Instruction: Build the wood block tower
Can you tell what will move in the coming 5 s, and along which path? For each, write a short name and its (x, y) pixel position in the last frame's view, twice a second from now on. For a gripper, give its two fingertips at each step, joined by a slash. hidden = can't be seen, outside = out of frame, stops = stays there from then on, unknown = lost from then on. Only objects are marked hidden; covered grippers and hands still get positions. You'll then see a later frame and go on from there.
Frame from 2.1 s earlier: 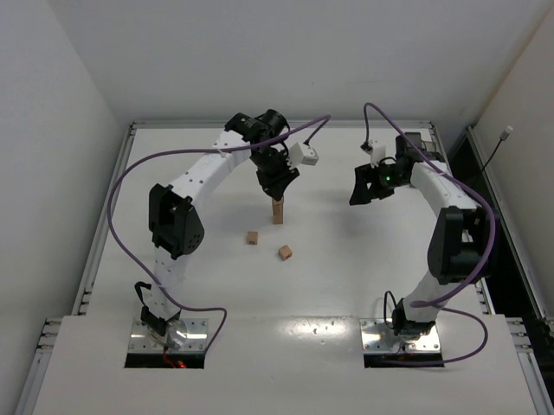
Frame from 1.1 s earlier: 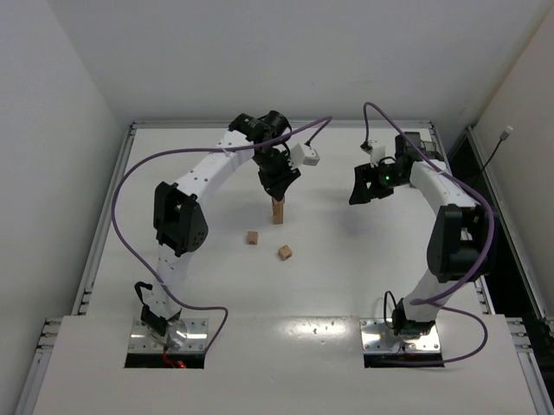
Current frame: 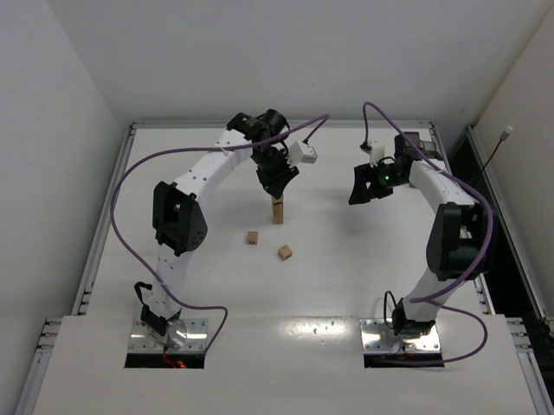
robot's left gripper: (279, 193)/(280, 197) (278, 192)/(280, 198) (278, 189)/(282, 200) (259, 177)/(266, 192) (231, 241)/(238, 256) (244, 232)/(250, 247) (251, 215)/(257, 228) (250, 212)/(259, 218) (252, 231)/(261, 233) (246, 235)/(255, 236) (249, 238)/(258, 239)

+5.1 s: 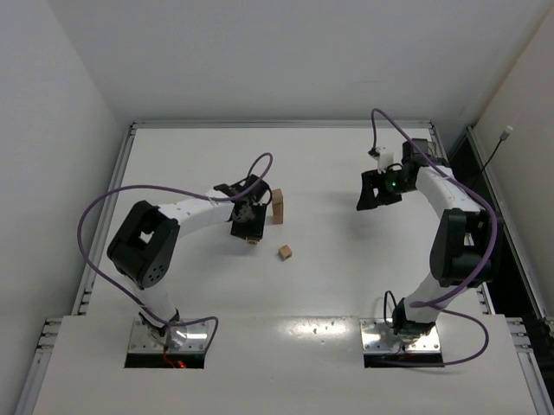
small wooden cube: (252, 238) (251, 236) (245, 220) (247, 174) (269, 174) (278, 183) (276, 188) stops
robot's left gripper: (249, 239)/(258, 240) (249, 238)/(255, 238) (238, 220)/(243, 221) (245, 168)/(248, 172) (280, 173)/(281, 179) (277, 181)/(279, 186) (274, 186)/(275, 192) (278, 190)/(280, 195) stops

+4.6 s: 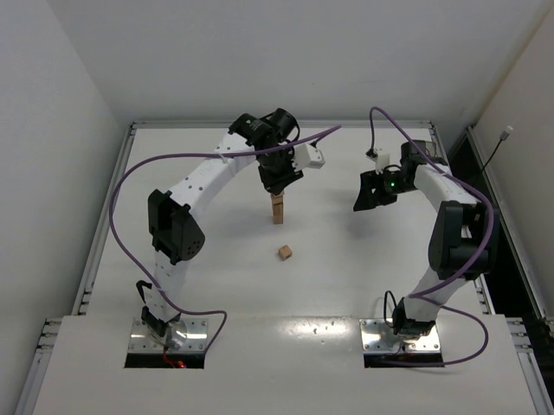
robot's left gripper: (279, 189)/(280, 194) (278, 188)/(280, 194) (277, 190)/(279, 195) (277, 190)/(279, 195) (277, 190)/(279, 195) (277, 189)/(279, 196) (275, 183)/(281, 198) (224, 168)/(236, 182) (249, 269)/(248, 282) (276, 259)/(275, 271) (285, 254)/(290, 264)

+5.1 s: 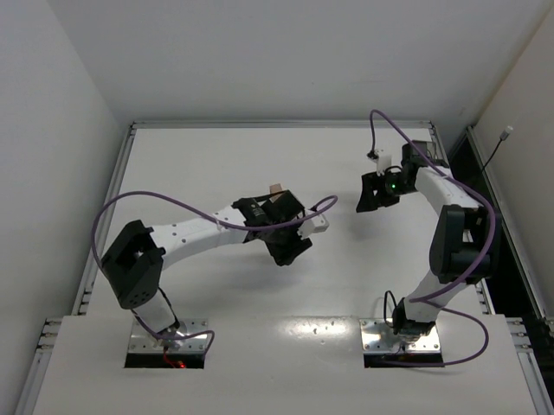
small wooden cube: hidden hidden hidden (285, 252) (277, 265) hidden hidden (208, 206) (203, 196) stops
robot's left gripper: (285, 253)/(291, 264) (283, 255)/(291, 264) (284, 249)/(292, 259) (283, 249)/(290, 257) (284, 265)/(285, 270) (256, 258)/(254, 264) (219, 231)/(219, 237) (211, 194)/(214, 198) (204, 196)/(205, 200) (204, 191)/(204, 195) (209, 189)/(210, 198)

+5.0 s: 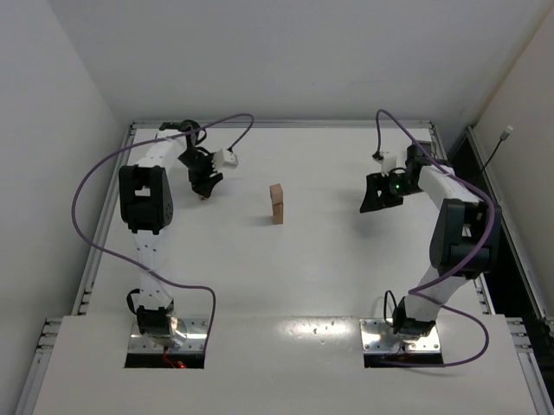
small wooden cube: (203, 195) (203, 195) (203, 195) (203, 195) (203, 195) (203, 195) (203, 195) (203, 197) (211, 169) (232, 133) (277, 157)
robot's left gripper: (210, 186)/(212, 196) (182, 122)/(204, 130) (199, 171)/(223, 165) (198, 195)/(219, 190) (198, 189)/(217, 185) (198, 193)/(214, 191) (203, 196)/(209, 195) (202, 198)/(208, 198) (209, 183)/(214, 183) (235, 136)/(238, 141) (277, 154)/(278, 161)

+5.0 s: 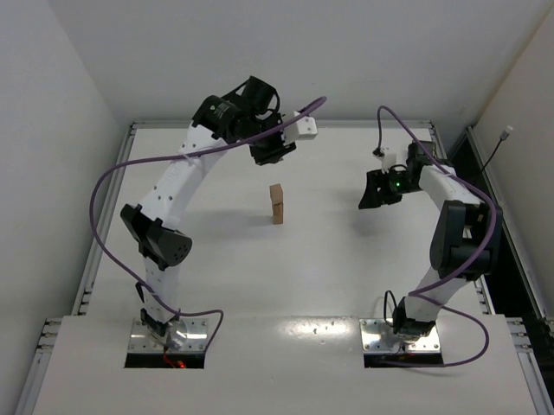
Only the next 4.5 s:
small wooden cube: (277, 157) (275, 165) (275, 173) (278, 181) (279, 184) stops
robot's left gripper: (277, 154)/(278, 161) (276, 161)/(278, 168) (276, 169)/(277, 176) (280, 178)/(281, 184) (280, 182)/(281, 188) (279, 184)/(280, 190) stops

